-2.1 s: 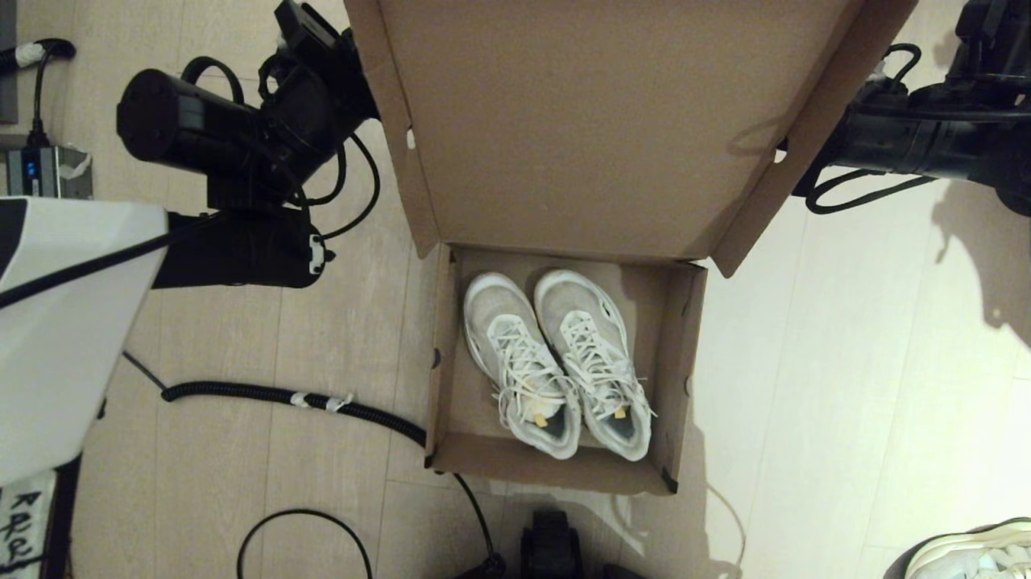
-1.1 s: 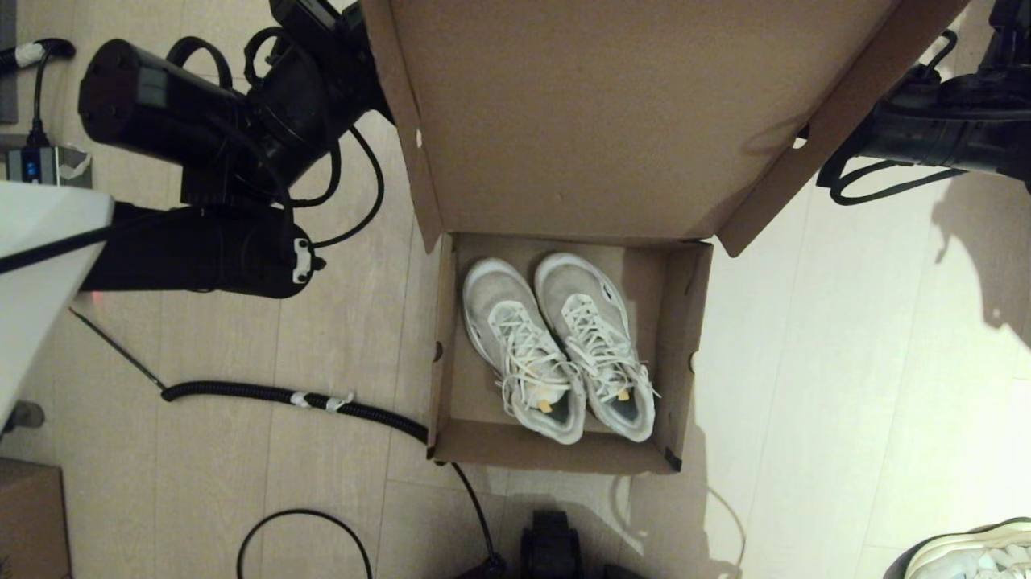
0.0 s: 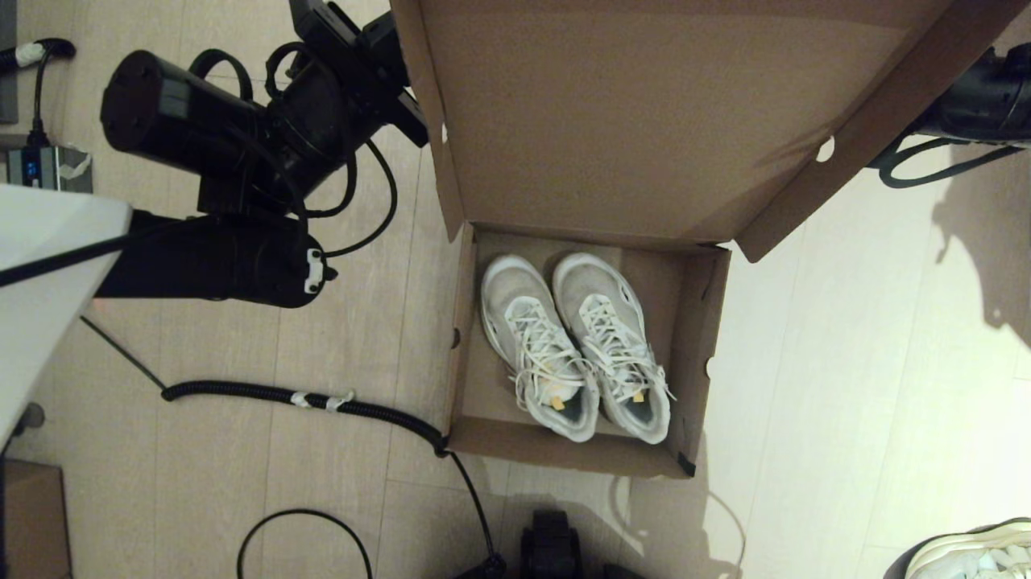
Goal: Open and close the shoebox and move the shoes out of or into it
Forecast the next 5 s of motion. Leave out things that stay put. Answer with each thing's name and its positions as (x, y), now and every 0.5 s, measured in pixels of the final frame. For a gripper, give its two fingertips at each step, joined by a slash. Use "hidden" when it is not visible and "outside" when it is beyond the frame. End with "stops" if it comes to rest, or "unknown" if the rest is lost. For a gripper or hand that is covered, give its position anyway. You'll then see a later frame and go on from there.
brown cardboard shoebox: (640, 201) (640, 201) (642, 222) (645, 245) (643, 263) (612, 248) stops
robot's left gripper: (472, 18)/(470, 14) (463, 5)/(461, 1) outside (469, 34)/(466, 27) (400, 184)/(395, 177) (220, 311)/(206, 305) (261, 321)/(250, 318) (404, 373)/(403, 374) (421, 243)/(423, 243) (430, 208)/(431, 208) (432, 199)/(433, 198)
robot's right gripper: (790, 80)/(789, 84) (822, 46)/(821, 51) (862, 24)/(859, 30) (925, 43)/(921, 50) outside/(1026, 105) outside (951, 301)/(946, 305) (803, 351)/(805, 351) (804, 279)/(806, 280) (804, 255)/(806, 256) (774, 230)/(776, 231)

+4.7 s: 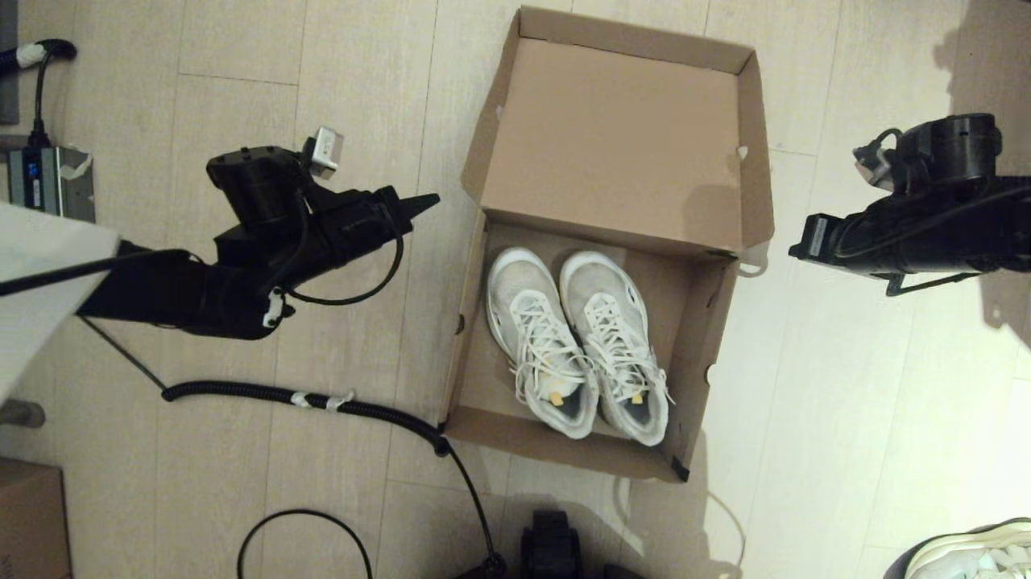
brown cardboard shoebox: (606, 244) (606, 244) (606, 244) (606, 244) (606, 244) (606, 244) (605, 244) (602, 242) (601, 241) (602, 230) (602, 219)
robot's left gripper: (430, 206)/(431, 206) (434, 192)/(435, 192) (441, 165)/(441, 164) (447, 165)/(447, 164) (443, 152)/(444, 151) (439, 152)/(439, 151) (436, 155)/(436, 154) (437, 161)/(438, 159) (441, 162)/(441, 161) (443, 162)/(443, 161) (430, 135)/(430, 134)
robot's right gripper: (789, 251)/(791, 252) (754, 238)/(756, 240) (748, 231)/(749, 232) (763, 187)/(762, 188) (758, 191)/(758, 193) (747, 186)/(747, 187) (727, 180)/(727, 181) (727, 159)/(726, 161) (717, 170)/(717, 172) (709, 155)/(708, 157) (722, 124)/(721, 127)

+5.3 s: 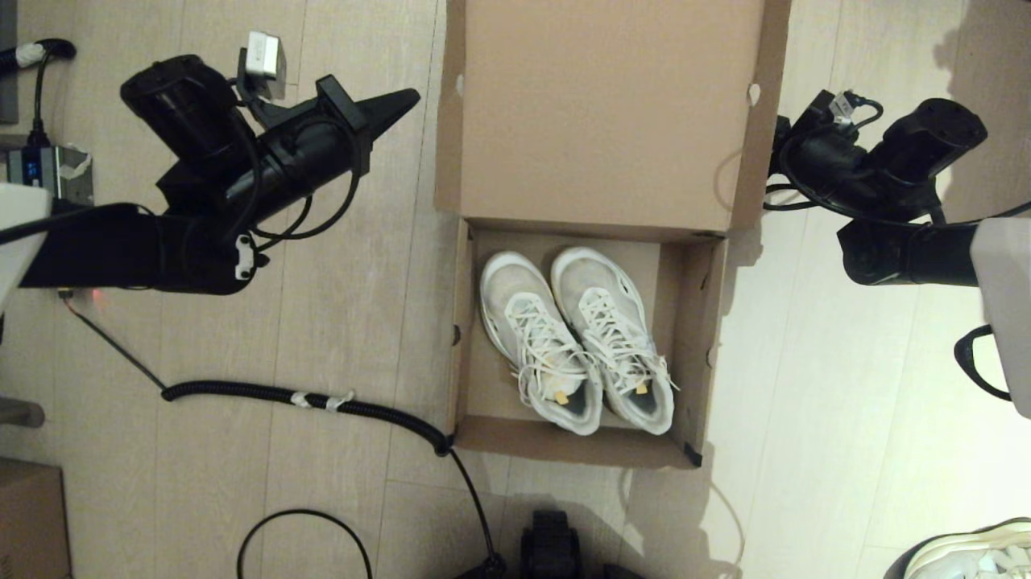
brown cardboard shoebox: (601, 214) (590, 211) (591, 208) (596, 204) (601, 200) (603, 210) (603, 225) (600, 289) (612, 333) (587, 353) (578, 344)
robot's left gripper: (413, 109)/(413, 108) (388, 79)/(388, 77) (390, 103)/(390, 102) (414, 84)/(414, 83) outside outside outside (461, 67)/(459, 63) (535, 205)/(534, 202) (584, 359)/(584, 358) (482, 247)/(482, 246)
robot's right gripper: (727, 108)/(726, 111) (715, 93)/(713, 96) (708, 87)/(706, 90) (716, 75)/(714, 79) (735, 67)/(733, 71) (753, 74)/(750, 78) (754, 106)/(751, 111) (753, 151)/(751, 155) (758, 182)/(756, 186) (791, 191)/(788, 194) (833, 177)/(830, 181)

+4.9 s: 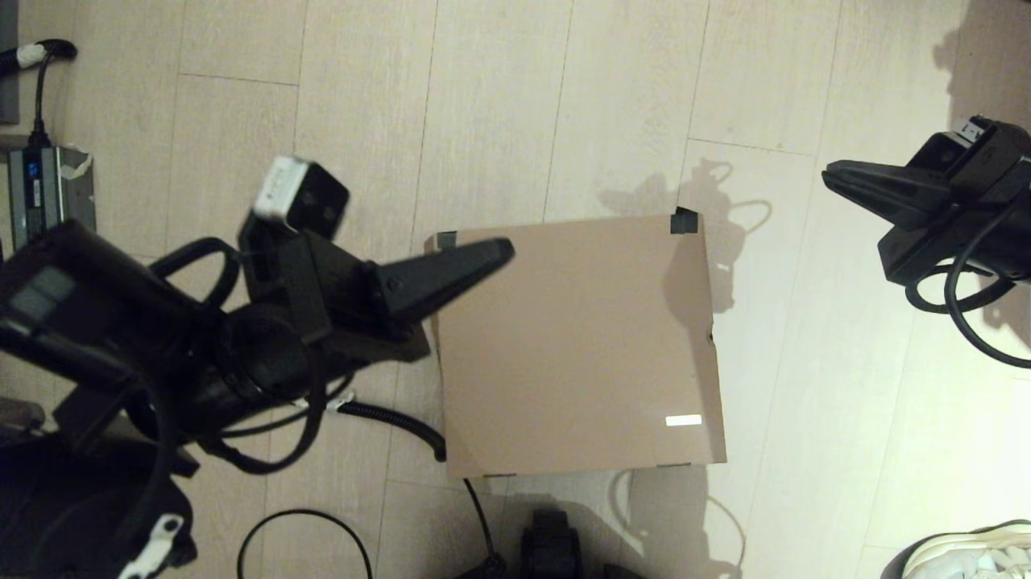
brown cardboard shoebox: (578, 344) (578, 344) (578, 344) (579, 343) (580, 343) (603, 344) stops
robot's left gripper: (505, 273)/(504, 271) (433, 294)/(434, 295) (416, 314)/(418, 315) (395, 281)/(397, 281) (419, 273)/(421, 273) (459, 246)/(461, 246) (373, 253)/(375, 253) (207, 273)/(210, 273) (94, 553)/(98, 554) outside outside
robot's right gripper: (834, 170)/(831, 174) (784, 276)/(782, 277) (725, 280)/(726, 280) (730, 261)/(732, 261) (732, 268)/(735, 267) (744, 283)/(747, 282) (801, 293)/(804, 293) (947, 379)/(951, 379) outside/(1014, 577) outside outside

